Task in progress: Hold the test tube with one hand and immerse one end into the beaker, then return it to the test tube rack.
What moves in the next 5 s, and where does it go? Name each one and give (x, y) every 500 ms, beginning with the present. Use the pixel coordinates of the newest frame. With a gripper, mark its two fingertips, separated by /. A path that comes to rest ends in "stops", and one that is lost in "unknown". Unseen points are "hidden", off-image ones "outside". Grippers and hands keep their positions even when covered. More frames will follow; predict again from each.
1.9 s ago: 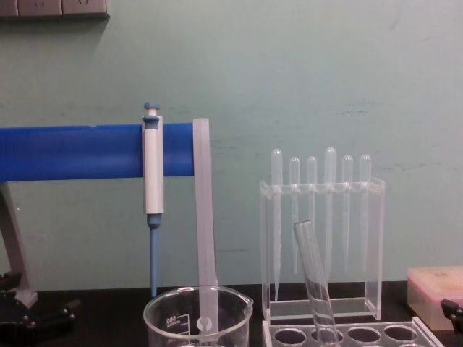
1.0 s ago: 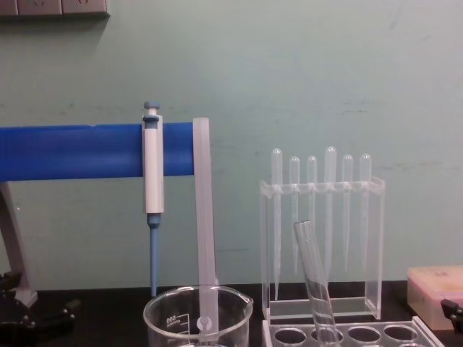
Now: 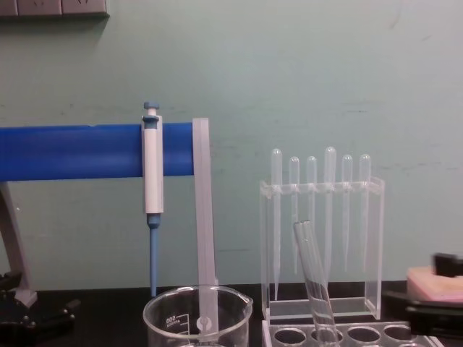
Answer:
glass test tube: (323, 319) (323, 319) (323, 319) (327, 316) (336, 280) (341, 232) (320, 199) (268, 188) (214, 195) (192, 230) (186, 266)
robot's right gripper: (394, 305)/(440, 264) (296, 273)/(343, 245) (284, 271)/(319, 252) (298, 264)/(311, 257) (304, 231)/(315, 226) (318, 162)/(330, 158) (304, 145)/(316, 142) (232, 114)/(246, 110) (184, 140)/(199, 136) (167, 175)/(181, 170) (160, 213)/(174, 206)

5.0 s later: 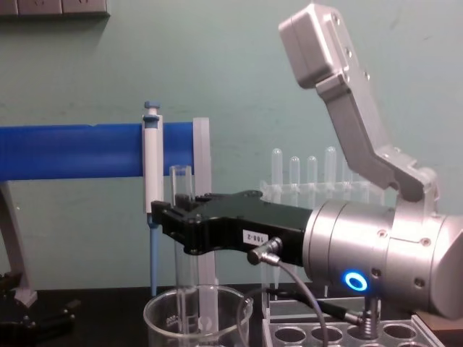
glass test tube: (186, 266) (189, 287) (193, 295) (196, 301) stops
robot's right gripper: (160, 213)/(174, 206) (163, 234)/(178, 227) (169, 248)/(184, 241) (172, 251)/(186, 243) stops

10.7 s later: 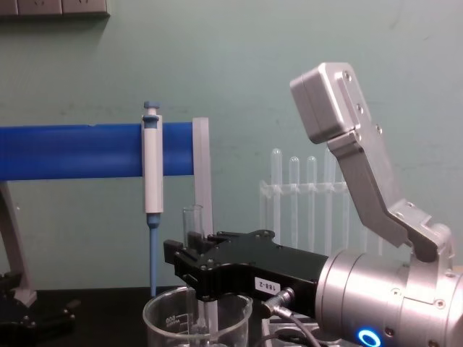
glass test tube: (198, 300) (198, 300) (198, 300) (198, 300) (198, 300) (198, 300) (198, 300) (198, 262) (198, 214) (241, 155) (329, 200)
robot's right gripper: (172, 251)/(187, 243) (172, 251)/(187, 243) (172, 251)/(187, 243) (172, 251)/(187, 243) (172, 250)/(187, 243) (172, 251)/(187, 243) (172, 250)/(187, 243) (170, 246)/(185, 239) (169, 167)/(185, 162) (218, 100)/(233, 96) (318, 150)/(332, 145)

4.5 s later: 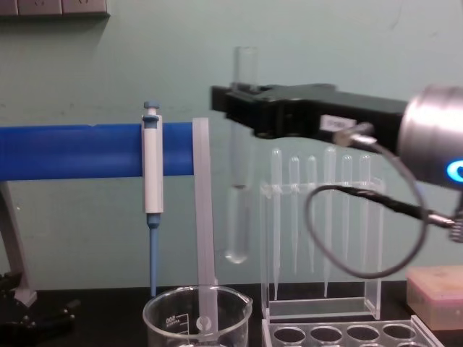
glass test tube: (241, 155) (329, 200) (338, 240) (339, 267) (340, 294) (339, 311) (337, 321) (334, 330) stops
robot's right gripper: (218, 100)/(233, 96) (318, 150)/(332, 145) (316, 186)/(330, 180) (314, 211)/(327, 205) (319, 238)/(332, 232) (319, 263)/(331, 256) (308, 266)/(333, 254) (304, 230)/(356, 207) (408, 186)/outside (458, 277)/outside (460, 277)/outside

